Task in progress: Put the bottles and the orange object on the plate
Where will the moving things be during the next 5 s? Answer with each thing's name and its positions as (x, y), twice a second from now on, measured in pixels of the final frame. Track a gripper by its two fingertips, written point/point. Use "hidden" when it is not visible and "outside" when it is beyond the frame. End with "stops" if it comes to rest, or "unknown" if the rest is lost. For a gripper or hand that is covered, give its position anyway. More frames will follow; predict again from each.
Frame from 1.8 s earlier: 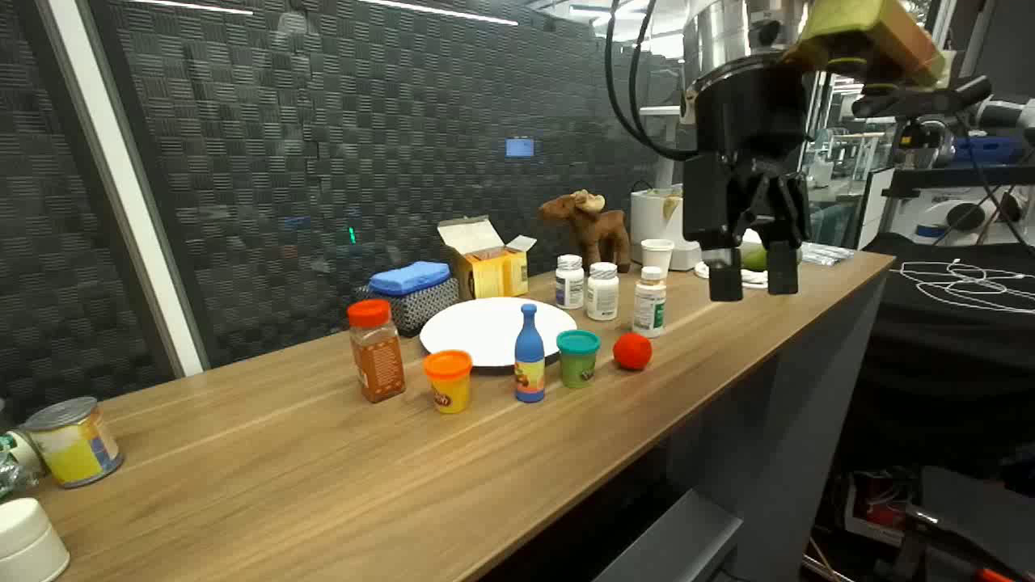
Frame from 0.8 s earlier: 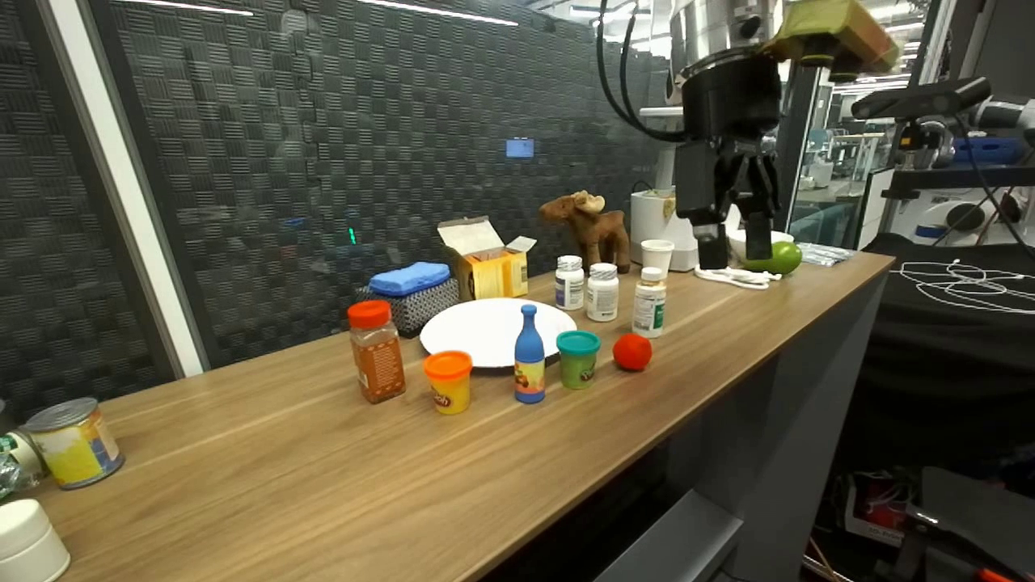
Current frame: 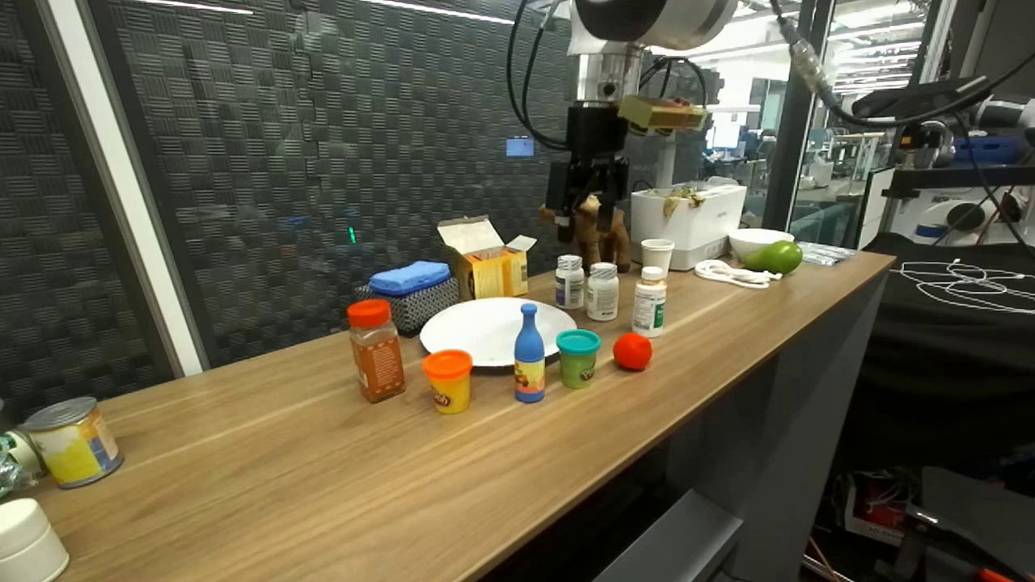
white pill bottle with blue label: (569, 283) (570, 283) (570, 283) (567, 280) (547, 264) (511, 276) (487, 300) stops
gripper: (604, 232)/(569, 243) (588, 251)/(554, 264) (583, 251)/(555, 260) (580, 261)/(565, 266) (567, 244)/(551, 249) (516, 247)/(499, 252) (491, 278)/(474, 284) (488, 265)/(472, 272) (489, 273)/(473, 280) (501, 261)/(471, 275) (545, 211)/(511, 224)

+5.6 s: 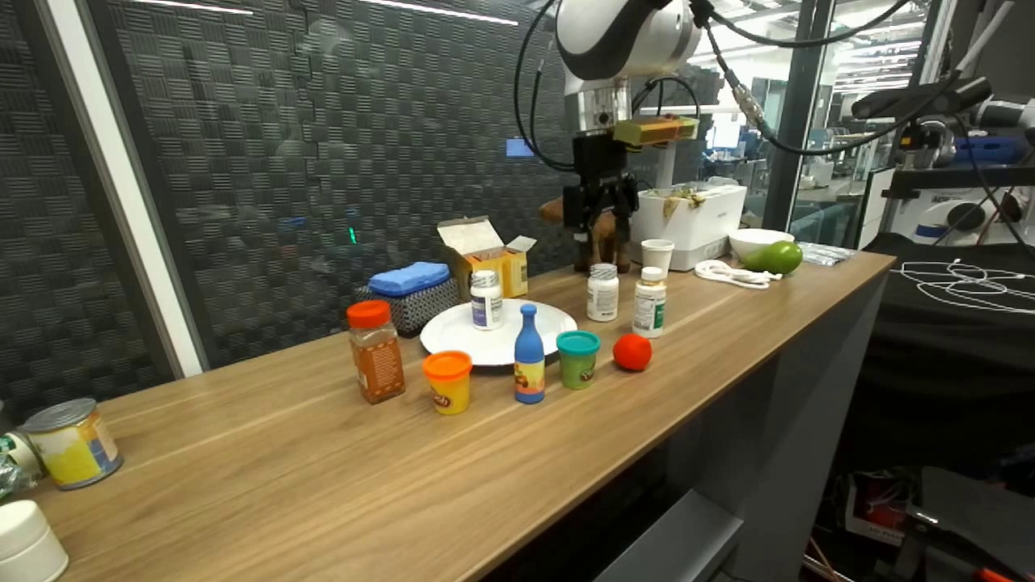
white pill bottle with pale label: (602, 291) (602, 291) (603, 290) (585, 292) (555, 296) (529, 299) (525, 299) stops
gripper: (621, 241)/(589, 256) (634, 268)/(602, 284) (619, 275)/(601, 284) (604, 257)/(588, 266) (553, 247)/(537, 256) (539, 282)/(524, 293) (529, 281)/(515, 292) (533, 272)/(510, 289) (568, 243)/(535, 255) (621, 223)/(579, 229) (679, 217)/(630, 229)

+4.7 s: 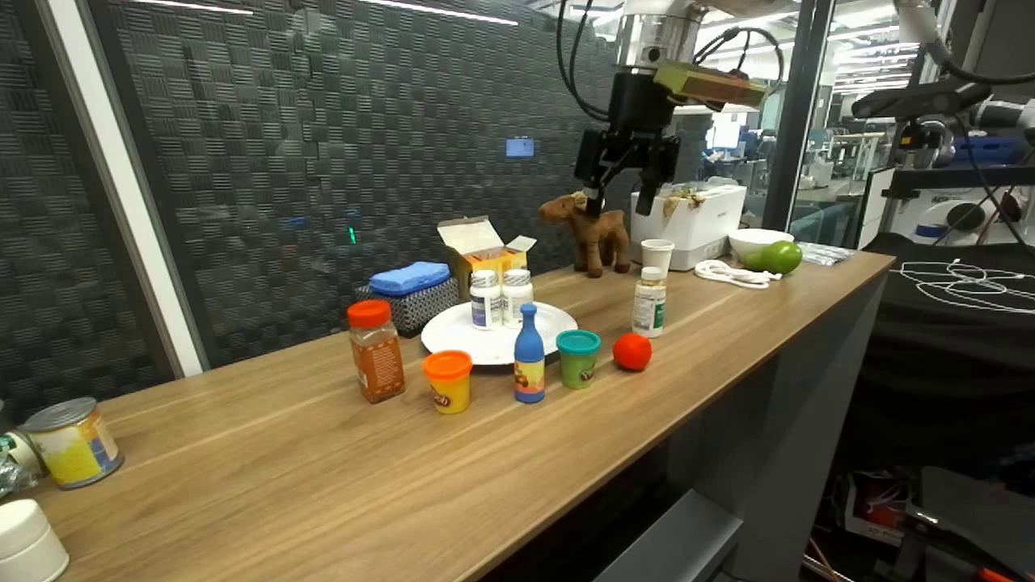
white pill bottle with green label: (649, 302) (649, 302) (649, 302) (649, 302) (650, 304) (636, 285) (591, 261) (559, 279) (543, 290) (543, 300) (542, 299)
gripper: (642, 214)/(596, 218) (683, 227)/(635, 242) (679, 258)/(631, 274) (673, 266)/(630, 275) (663, 280)/(645, 283) (649, 255)/(632, 259) (599, 231)/(582, 235) (568, 254)/(553, 258) (551, 263)/(536, 267) (551, 277)/(537, 282) (550, 273)/(524, 286)

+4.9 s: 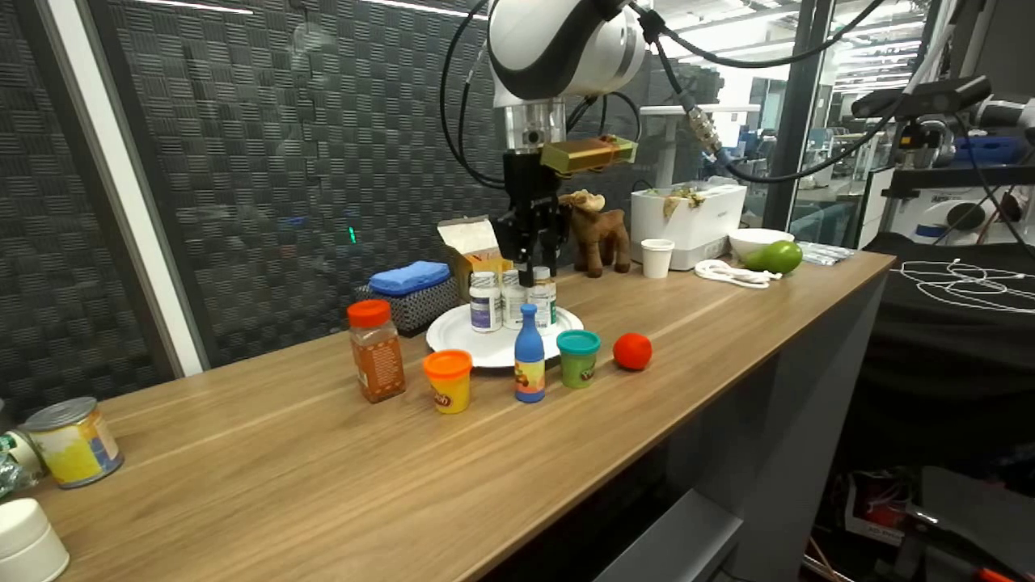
yellow Play-Doh tub with orange lid: (450, 382) (450, 382) (450, 382) (450, 382) (450, 382) (450, 382) (450, 382) (451, 380) (447, 345) (464, 320) (471, 327)
gripper: (550, 276)/(529, 286) (548, 259)/(510, 279) (512, 239)/(469, 262) (485, 281)/(438, 309) (477, 330)/(433, 358) (483, 345)/(446, 373) (468, 352)/(435, 383) (460, 359)/(441, 385) (457, 335)/(438, 355) (475, 304)/(455, 320) (483, 314)/(464, 329)

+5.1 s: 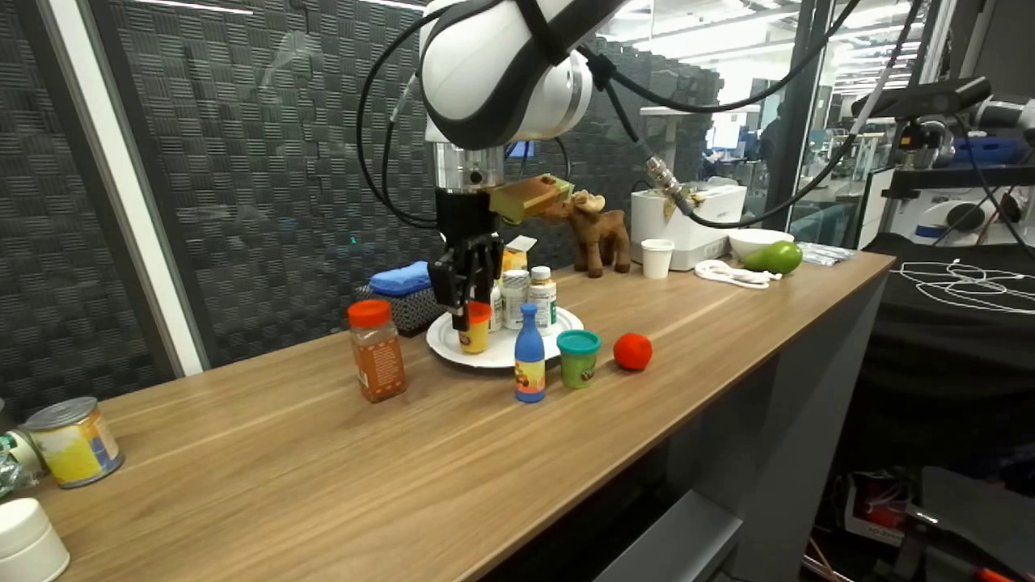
gripper: (482, 314)/(463, 329) (474, 312)/(455, 326) (477, 305)/(447, 326) (465, 262)/(422, 282) (526, 227)/(472, 240) (603, 239)/(552, 254) (634, 257)/(595, 275) (634, 301)/(607, 326) (620, 326)/(599, 359) (601, 320)/(580, 355) (589, 331)/(574, 356)

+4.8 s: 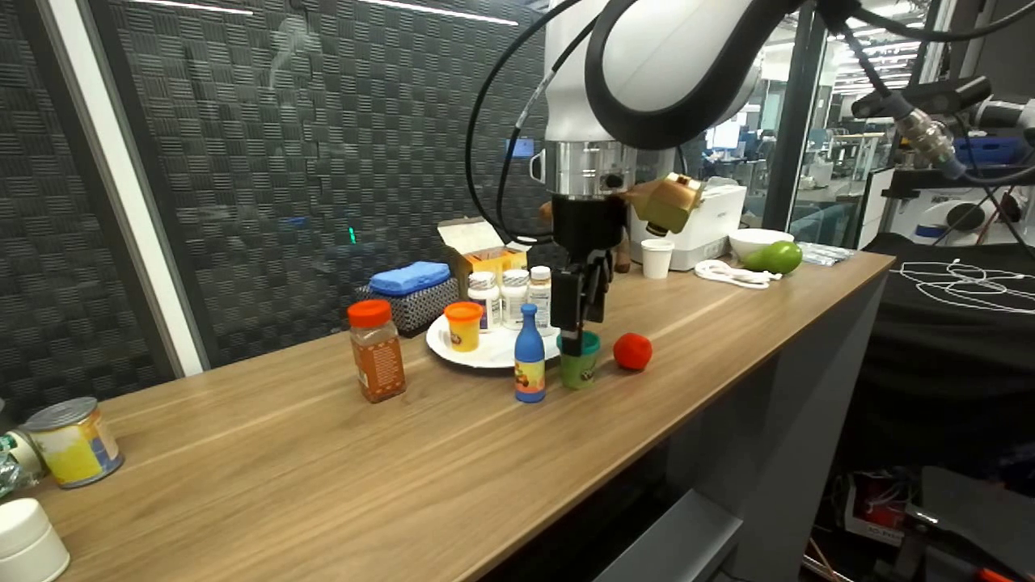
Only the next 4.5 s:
green Play-Doh tub with teal lid: (577, 359) (579, 352) (579, 328) (565, 323) (550, 318) (538, 316) (537, 325) stops
gripper: (594, 321)/(573, 354) (585, 335)/(573, 354) (586, 311)/(573, 329) (585, 296)/(570, 312) (558, 297)/(541, 312) (546, 303)/(529, 316) (546, 312)/(528, 327) (542, 290)/(512, 313) (522, 251)/(487, 267) (461, 257)/(414, 273)

